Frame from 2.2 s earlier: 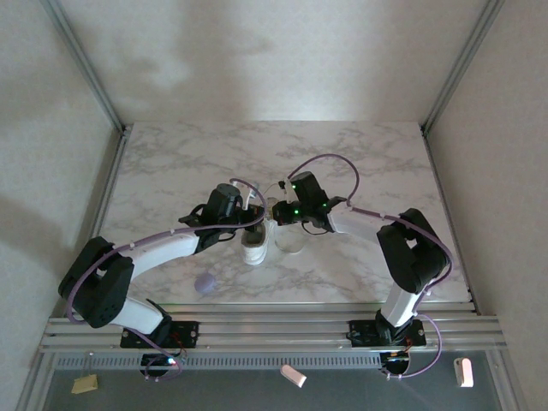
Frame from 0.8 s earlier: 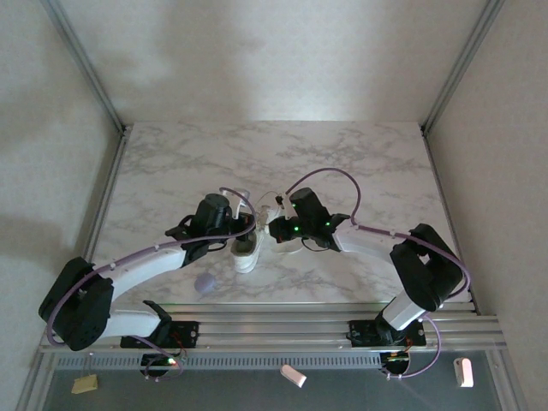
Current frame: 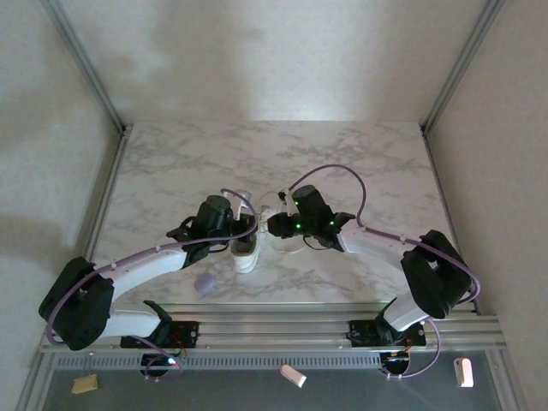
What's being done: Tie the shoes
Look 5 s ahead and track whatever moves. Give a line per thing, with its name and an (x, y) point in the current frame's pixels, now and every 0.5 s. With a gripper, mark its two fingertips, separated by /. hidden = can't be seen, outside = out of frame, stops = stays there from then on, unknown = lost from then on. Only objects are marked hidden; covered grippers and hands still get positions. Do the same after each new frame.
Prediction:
robot's right gripper: (268, 225)/(275, 223) (267, 226)/(276, 224) (274, 227)/(283, 225) (267, 232)/(268, 231) (265, 231)/(267, 231) (289, 238)/(295, 237) (282, 241)/(285, 240) (270, 262)/(274, 261) (270, 263)/(278, 260) (274, 238)/(285, 236) (266, 237)/(275, 240)

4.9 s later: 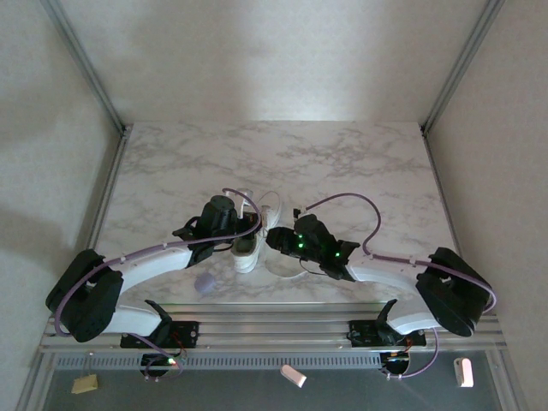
robot's left gripper: (261, 217)/(261, 217) (262, 218)/(262, 218) (261, 217)/(261, 217) (256, 217)/(256, 217) (252, 217)/(252, 217) (250, 214)/(250, 214) (252, 220)/(252, 220) stops
robot's right gripper: (268, 236)/(277, 239) (262, 235)/(269, 238) (263, 237)/(265, 239) (268, 233)/(268, 233) (272, 231)/(272, 231) (272, 231)/(272, 231) (268, 226)/(268, 226) (267, 229)/(273, 228) (271, 226)/(274, 225) (267, 226)/(268, 226) (264, 227)/(268, 227)

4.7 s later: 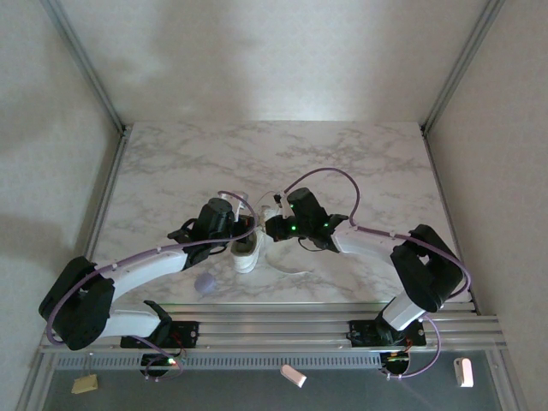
robot's left gripper: (252, 220)/(252, 220) (252, 220)/(252, 220) (253, 220)/(253, 220) (253, 220)/(253, 220) (253, 220)/(253, 220) (253, 220)/(253, 220) (253, 219)/(253, 219) (252, 220)/(252, 220) (251, 220)/(251, 220) (248, 221)/(248, 221) (237, 216)/(237, 216)
robot's right gripper: (266, 227)/(267, 227) (265, 228)/(268, 228) (269, 232)/(271, 232) (265, 231)/(269, 230) (263, 231)/(267, 231) (261, 230)/(265, 229) (260, 229)/(261, 229) (264, 223)/(265, 223) (262, 230)/(262, 230) (270, 220)/(270, 220) (285, 225)/(286, 225)

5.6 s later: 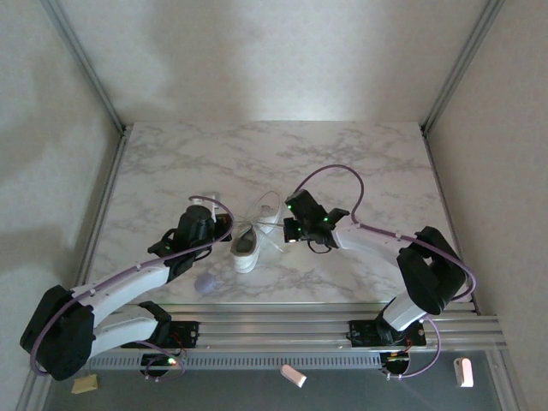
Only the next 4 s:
robot's left gripper: (229, 215)/(229, 215) (228, 219)/(228, 219) (226, 219)/(226, 219) (223, 217)/(229, 215) (180, 197)/(206, 192) (137, 221)/(169, 209) (140, 216)/(172, 208) (144, 202)/(173, 196) (146, 198)/(175, 192)
robot's right gripper: (291, 229)/(291, 229) (292, 229)/(292, 229) (292, 229)/(293, 229) (288, 229)/(294, 228) (300, 203)/(331, 200) (361, 197)/(391, 203) (364, 206)/(395, 211) (365, 196)/(394, 200) (363, 196)/(392, 200)

